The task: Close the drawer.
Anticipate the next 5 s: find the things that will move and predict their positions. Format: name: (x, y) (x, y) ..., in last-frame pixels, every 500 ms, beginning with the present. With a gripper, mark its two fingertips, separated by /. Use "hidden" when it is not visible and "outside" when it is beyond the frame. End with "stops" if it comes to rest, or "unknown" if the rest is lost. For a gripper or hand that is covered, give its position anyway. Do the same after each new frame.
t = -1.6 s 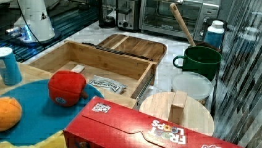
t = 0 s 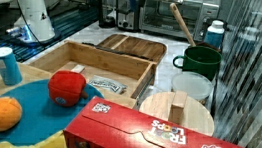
wooden drawer with black handle: (96, 73) (96, 73) (96, 73) (94, 74) (92, 77) (88, 81) (76, 94) (67, 105) (66, 106) stops
silver snack packet: (107, 85) (107, 85) (107, 85) (106, 86) (103, 89) (102, 91) hidden hidden hidden hidden hidden
small wooden block: (76, 71) (76, 71) (76, 71) (75, 72) (72, 75) (70, 76) hidden hidden hidden hidden hidden
robot gripper: outside outside (130, 47)/(132, 48) (124, 56)/(127, 56) (120, 57)/(123, 58) (115, 60)/(117, 61) (102, 73)/(104, 74) (91, 83)/(94, 84) stops

